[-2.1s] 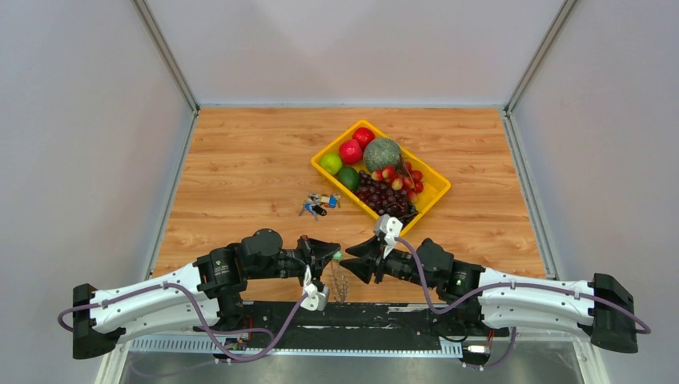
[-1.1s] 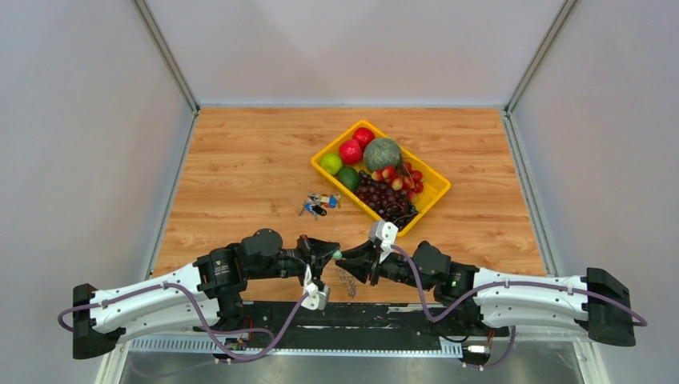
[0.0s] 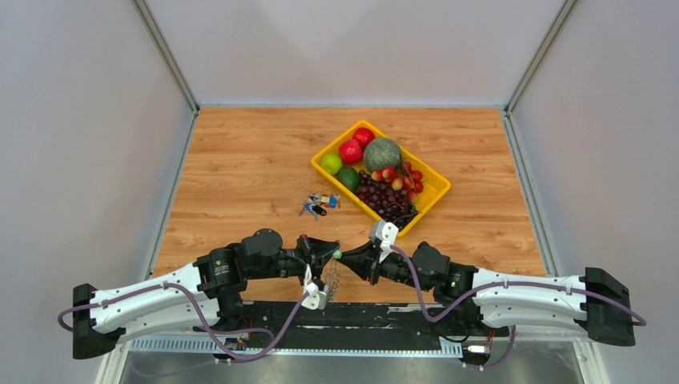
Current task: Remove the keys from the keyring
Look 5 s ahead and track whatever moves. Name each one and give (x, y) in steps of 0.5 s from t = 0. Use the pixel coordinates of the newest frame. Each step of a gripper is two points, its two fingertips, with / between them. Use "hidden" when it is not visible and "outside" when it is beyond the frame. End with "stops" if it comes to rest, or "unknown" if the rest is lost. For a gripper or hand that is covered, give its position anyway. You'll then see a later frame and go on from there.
large metal keyring: (332, 279) (346, 277) (345, 267) (342, 269) (352, 266) (347, 265) (347, 257) (346, 262) (348, 262) (352, 261) (356, 262)
robot's right gripper: (338, 258)/(339, 255) (338, 256)/(339, 256) (342, 254)/(342, 254) (345, 249)/(345, 249) (350, 245)/(350, 245) (340, 246)/(340, 246) (337, 242)/(337, 242) (344, 245)/(344, 245) (350, 244)/(350, 244) (349, 241)/(349, 241) (347, 236)/(347, 236)

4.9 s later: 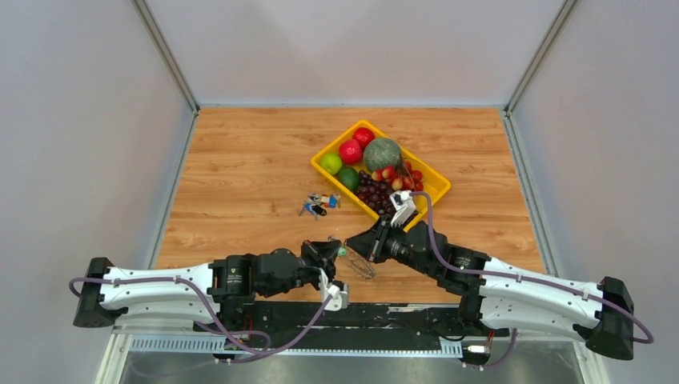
large metal keyring: (355, 261) (356, 261) (346, 273) (350, 266) (351, 260) (350, 260) (352, 262) (347, 262) (344, 262) (349, 261) (351, 268)
robot's right gripper: (347, 239)/(347, 239) (351, 232)/(352, 232) (367, 257)/(384, 235) (355, 269)/(364, 249) (346, 261)/(353, 244) (351, 264)/(357, 246) (348, 268)/(353, 252) (344, 267)/(349, 253) (346, 258)/(347, 253) (350, 251)/(350, 251) (350, 252)/(350, 252)

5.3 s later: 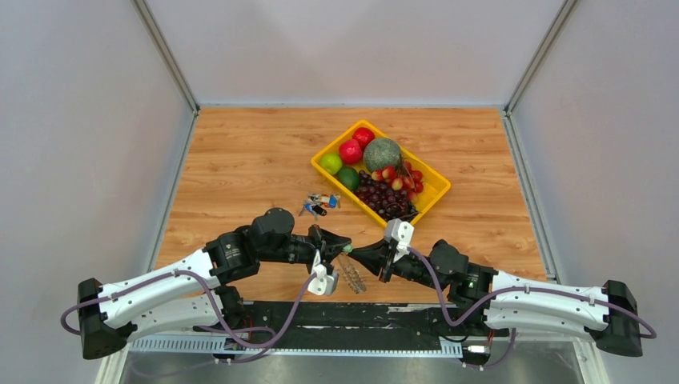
robot's left gripper: (350, 243)/(350, 243) (351, 244)/(351, 244) (350, 244)/(350, 244) (349, 245)/(349, 245) (349, 245)/(349, 245) (349, 246)/(349, 246) (349, 248)/(349, 248) (349, 248)/(349, 248) (349, 248)/(349, 248) (346, 246)/(346, 246) (335, 231)/(335, 231)

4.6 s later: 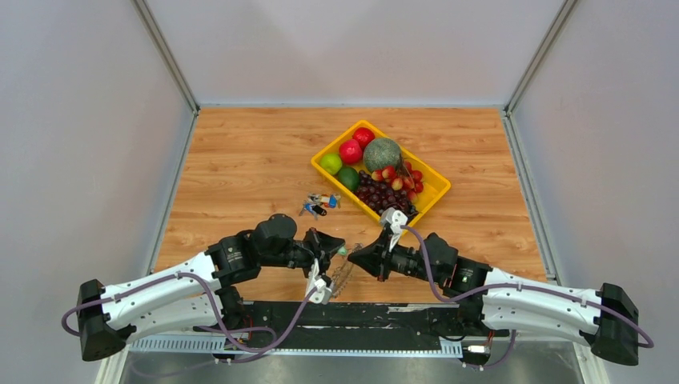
large metal keyring: (344, 270) (340, 268) (337, 262) (341, 255) (345, 248) (344, 252) (343, 256) (343, 258) (344, 256) (345, 253) (346, 250)
green-capped key: (342, 250) (337, 242) (332, 234) (334, 234) (335, 233) (336, 236) (337, 239) (338, 241) stops
robot's left gripper: (343, 244)/(343, 244) (332, 229)/(332, 229) (332, 223)/(332, 223) (331, 217)/(331, 217) (333, 221)/(333, 221) (333, 226)/(333, 226) (333, 229)/(333, 229) (337, 228)/(337, 228) stops
robot's right gripper: (349, 256)/(349, 256) (340, 245)/(340, 245) (333, 238)/(333, 238) (338, 231)/(339, 231) (343, 231)/(343, 231) (341, 235)/(341, 235) (342, 237)/(342, 237) (341, 245)/(345, 243) (346, 246)/(354, 237) (344, 245)/(357, 229) (354, 243)/(366, 227)

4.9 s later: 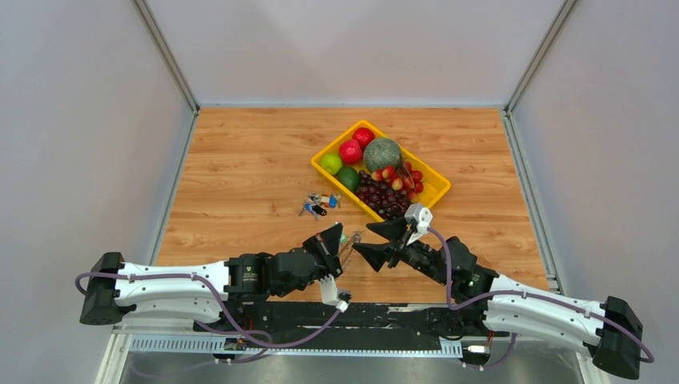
robot's right gripper: (353, 244)/(366, 226) (346, 257)/(355, 241) (341, 253)/(349, 239) (342, 249)/(346, 240) (343, 243)/(343, 243) (342, 247)/(345, 241) (342, 246)/(343, 245) (348, 246)/(349, 246) (356, 243)/(356, 243) (361, 241)/(361, 241) (360, 245)/(365, 238)

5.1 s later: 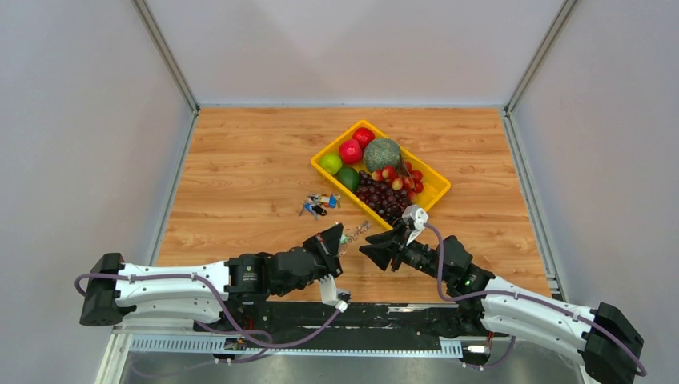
large metal keyring: (351, 238) (351, 250) (344, 264) (339, 257) (347, 258) (351, 257) (354, 261) (344, 258) (347, 259) (351, 261) (343, 255)
robot's right gripper: (360, 247)/(365, 239) (356, 248)/(361, 239) (348, 250)/(351, 241) (341, 245)/(341, 244) (348, 246)/(348, 246) (353, 241)/(353, 241) (357, 236)/(357, 236) (371, 223)/(371, 223) (364, 239)/(368, 231) (353, 252)/(357, 237) (350, 253)/(353, 240)

